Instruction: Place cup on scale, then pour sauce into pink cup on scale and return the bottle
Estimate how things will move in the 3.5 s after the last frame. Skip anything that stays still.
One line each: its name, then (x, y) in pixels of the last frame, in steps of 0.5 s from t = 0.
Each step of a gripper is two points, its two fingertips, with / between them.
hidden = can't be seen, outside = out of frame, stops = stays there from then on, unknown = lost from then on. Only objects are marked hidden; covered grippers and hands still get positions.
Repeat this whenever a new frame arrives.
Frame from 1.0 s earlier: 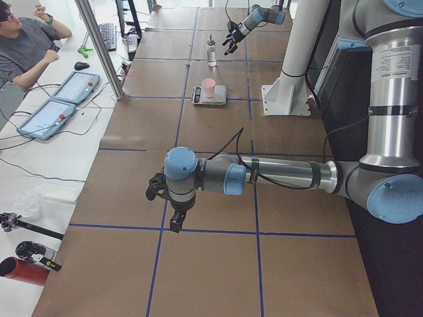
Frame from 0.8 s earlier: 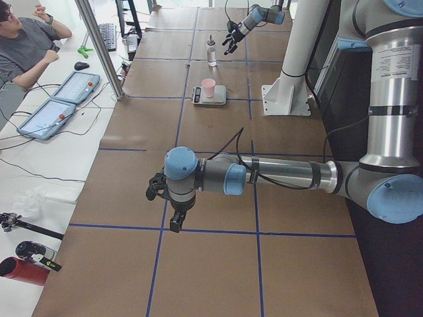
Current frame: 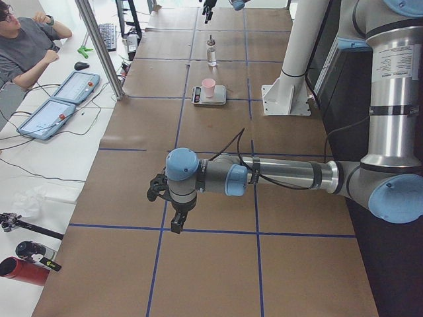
robot's right gripper: (208, 24)/(206, 16) (205, 8)/outside (210, 4)/outside stops

